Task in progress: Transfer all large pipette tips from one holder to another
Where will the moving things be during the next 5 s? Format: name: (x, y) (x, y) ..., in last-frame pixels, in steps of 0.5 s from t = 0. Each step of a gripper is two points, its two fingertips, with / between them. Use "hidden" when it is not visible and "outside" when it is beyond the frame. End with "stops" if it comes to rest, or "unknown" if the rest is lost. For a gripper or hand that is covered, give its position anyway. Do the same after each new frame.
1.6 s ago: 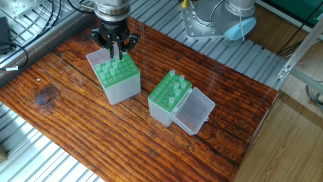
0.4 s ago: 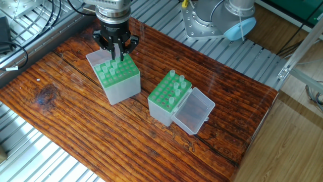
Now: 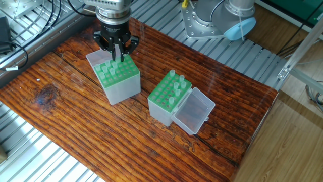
translucent tip box with green rack: (116, 74) (116, 74) (116, 74) (117, 74) (117, 74) (118, 73) (118, 72) (120, 70) (121, 68) stops
large clear pipette tip: (120, 71) (120, 71) (120, 70) (119, 68) (119, 66) (120, 63) (121, 59) (123, 54) (125, 50) (127, 45) (129, 40)
large clear pipette tip: (117, 76) (117, 76) (117, 76) (117, 76) (118, 76) (118, 76) (119, 75) (120, 73) (121, 71) stops
gripper: (124, 60)/(115, 59) (123, 60)/(116, 59) (122, 60)/(116, 59) (122, 59)/(116, 58) (123, 56)/(116, 55) (124, 52)/(117, 51) (125, 47)/(118, 47) (128, 41)/(120, 40) (129, 36)/(122, 35) (132, 31)/(124, 31) (134, 26)/(127, 25)

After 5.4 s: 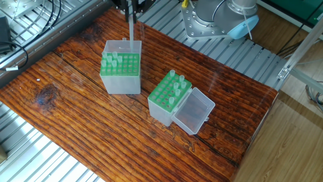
large clear pipette tip: (132, 36) (144, 36) (157, 55) (164, 71) (165, 73) (168, 76) (170, 77) (170, 79) (171, 78) (172, 77) (172, 76)
gripper: (137, 19)/(129, 18) (149, 17)/(141, 15) (165, 32)/(157, 30) (172, 49)/(164, 47) (174, 60)/(166, 58) (176, 60)/(168, 58) (178, 60)/(170, 57) (178, 61)/(171, 59) (179, 62)/(172, 60) (181, 58)/(173, 56) (181, 59)/(173, 57)

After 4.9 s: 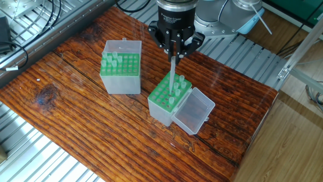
large clear pipette tip: (172, 76) (171, 77) (170, 79) (170, 83) (169, 95) (169, 105) stops
gripper: (181, 59)/(173, 57) (180, 60)/(172, 58) (179, 62)/(171, 60) (181, 65)/(169, 62) (179, 65)/(167, 62) (157, 58)/(146, 55) (134, 54)/(123, 51) (121, 56)/(111, 53) (122, 58)/(113, 55) (125, 59)/(117, 55) (126, 59)/(118, 56)

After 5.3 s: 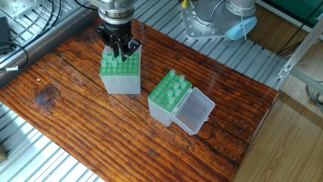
large clear pipette tip: (122, 70) (122, 70) (122, 70) (122, 70) (122, 70) (121, 71) (121, 70) (122, 69) (123, 66) (123, 65) (123, 63)
gripper: (126, 60)/(117, 56) (125, 62)/(117, 58) (125, 62)/(117, 58) (125, 60)/(117, 57) (124, 61)/(117, 58) (124, 62)/(118, 60) (124, 61)/(118, 59) (124, 57)/(119, 55) (125, 55)/(119, 52) (125, 53)/(119, 51) (125, 51)/(119, 49)

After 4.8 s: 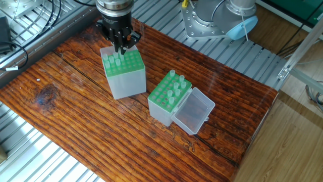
translucent tip box with green rack: (124, 71) (124, 72) (124, 72) (126, 74) (127, 75) (129, 76) stops
large clear pipette tip: (123, 64) (123, 62) (123, 61) (125, 61) (126, 61) (131, 61) (134, 61) (136, 56) (139, 51) (150, 44) (158, 56)
gripper: (125, 52)/(119, 50) (125, 50)/(118, 48) (125, 48)/(119, 46) (126, 47)/(120, 44) (129, 48)/(123, 46) (133, 48)/(127, 46) (138, 46)/(131, 44) (139, 41)/(133, 39) (144, 33)/(137, 31) (155, 25)/(149, 23) (166, 38)/(159, 35)

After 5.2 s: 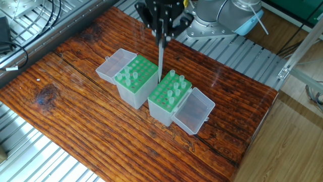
large clear pipette tip: (160, 63) (159, 75) (159, 85) (161, 88) (164, 86) (164, 87) (165, 88) (164, 98) (163, 113) stops
gripper: (167, 43)/(160, 40) (167, 58)/(159, 55) (165, 69)/(158, 66) (168, 70)/(161, 68) (171, 69)/(164, 66) (170, 69)/(164, 66) (172, 70)/(164, 67) (174, 71)/(164, 67) (172, 69)/(162, 66) (155, 64)/(147, 61) (135, 64)/(127, 62)

